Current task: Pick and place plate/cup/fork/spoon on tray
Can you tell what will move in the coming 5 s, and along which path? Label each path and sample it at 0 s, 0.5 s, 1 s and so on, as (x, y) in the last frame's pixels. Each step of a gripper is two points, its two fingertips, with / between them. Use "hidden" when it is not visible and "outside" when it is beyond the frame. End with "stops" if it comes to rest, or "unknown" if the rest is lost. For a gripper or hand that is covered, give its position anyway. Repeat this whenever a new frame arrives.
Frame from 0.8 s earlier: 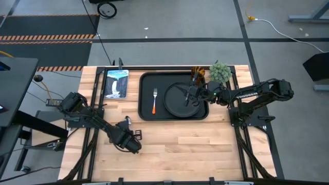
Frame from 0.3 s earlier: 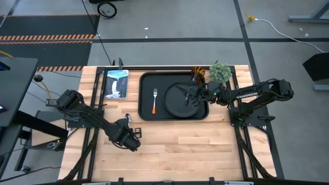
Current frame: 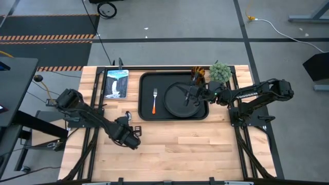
spoon with orange handle: (127, 127) (132, 119) (143, 102) (145, 100) (148, 98) stops
robot's left gripper: (128, 131)/(130, 131) (132, 123)/(135, 123) (142, 106)/(144, 106) (149, 98)/(151, 98) (148, 101)/(151, 101) (148, 99)/(153, 99) (146, 91)/(150, 95) (148, 98)/(151, 103) (139, 102)/(141, 108) (135, 112)/(135, 118) (124, 112)/(122, 119)
robot's right gripper: (175, 84)/(176, 81) (175, 84)/(176, 81) (174, 88)/(175, 85) (173, 89)/(174, 86) (173, 90)/(174, 87) (174, 90)/(174, 86) (176, 82)/(177, 79) (186, 87)/(188, 84) (196, 91)/(197, 89) (208, 90)/(208, 89) (210, 88)/(210, 87)

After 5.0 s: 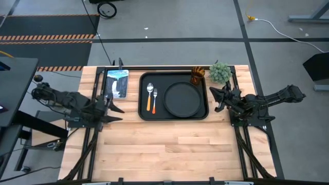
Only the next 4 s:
robot's left gripper: (124, 112)/(122, 119) (117, 119)/(113, 125) (119, 120)/(114, 125) (122, 121)/(119, 127) (124, 124)/(121, 130) stops

